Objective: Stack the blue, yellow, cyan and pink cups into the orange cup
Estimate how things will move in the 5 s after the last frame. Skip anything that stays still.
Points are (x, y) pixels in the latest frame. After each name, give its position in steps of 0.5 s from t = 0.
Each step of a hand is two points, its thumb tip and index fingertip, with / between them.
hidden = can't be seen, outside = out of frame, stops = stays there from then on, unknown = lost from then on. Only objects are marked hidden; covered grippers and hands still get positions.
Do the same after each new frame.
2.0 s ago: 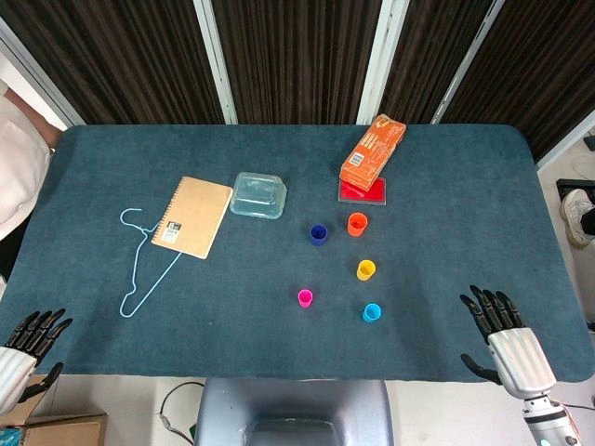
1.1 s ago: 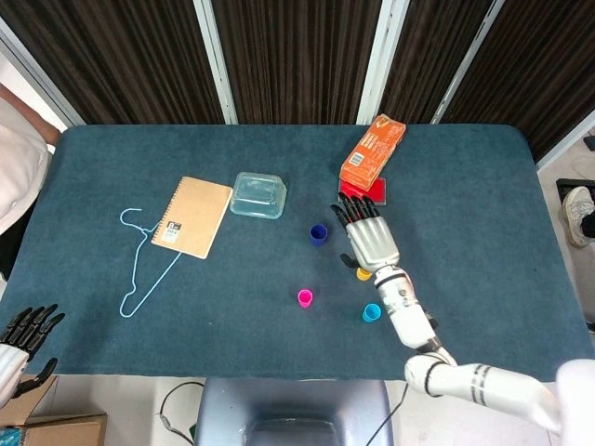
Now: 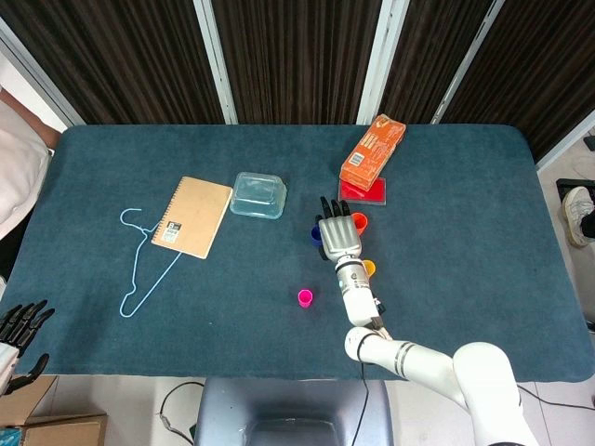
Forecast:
dark blue cup: (319, 235) (321, 226) (363, 215) (357, 223) stops
yellow cup: (365, 270) (365, 270) (365, 270) (365, 270) (365, 270) (365, 270) (365, 256) (361, 224) stops
left robot hand: (46, 355)/(54, 309) (47, 356)/(55, 310) (56, 359)/(65, 313) (53, 358)/(62, 313) (56, 360)/(66, 315) (57, 360)/(68, 315) (57, 360)/(67, 315) (57, 359)/(67, 314) (56, 358)/(65, 313) (58, 360)/(68, 315) (59, 361)/(69, 317)
right robot hand: (320, 247)/(317, 219) (322, 235)/(322, 208) (364, 224)/(366, 198) (359, 232)/(358, 192) (360, 273)/(345, 230) (368, 280)/(358, 252) (367, 266)/(363, 241) (362, 232)/(362, 208) (360, 229)/(359, 197) (346, 278)/(330, 238) (365, 328)/(345, 296)

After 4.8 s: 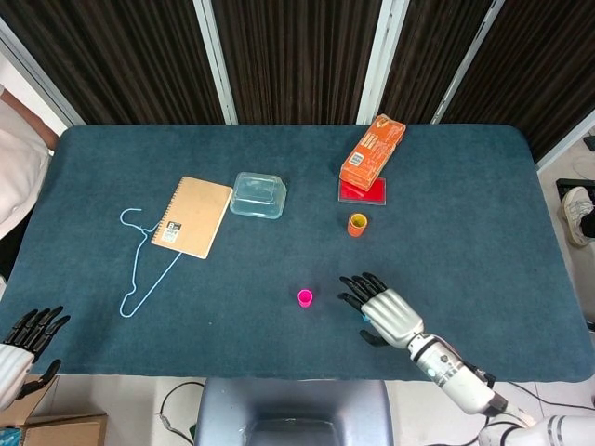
cyan cup: (371, 313) (371, 313) (372, 310) (372, 292) (366, 227) (359, 217) stops
right robot hand: (361, 332)/(338, 296) (372, 323)/(355, 296) (373, 319)/(361, 295) (372, 301)/(365, 278) (365, 237)/(363, 213) (359, 225)/(358, 200) (352, 239)/(347, 206) (323, 295)/(305, 257) (316, 305)/(301, 279) (313, 304)/(303, 282) (311, 295)/(304, 273)
bystander's human hand: outside outside outside outside outside (47, 154)/(53, 157) (36, 163)/(42, 166) outside outside outside outside

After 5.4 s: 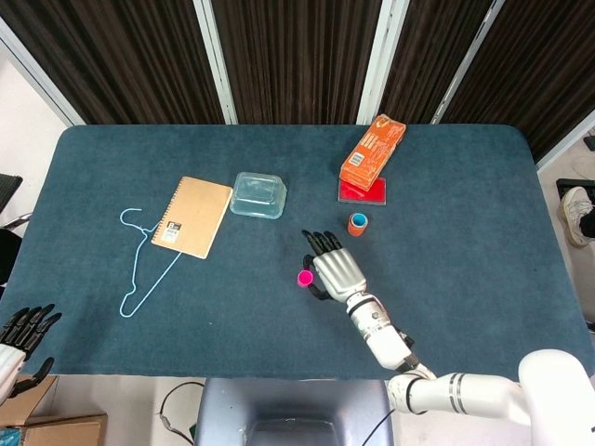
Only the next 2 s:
pink cup: (305, 279) (339, 236) (366, 212) (361, 217) (358, 221)
right robot hand: (310, 285)/(306, 263) (342, 244)/(343, 222) (368, 220)/(372, 198) (365, 227)/(366, 200) (365, 237)/(363, 191)
bystander's human hand: outside outside (20, 151)/(29, 154) (36, 147)/(44, 152) (39, 148)/(46, 152)

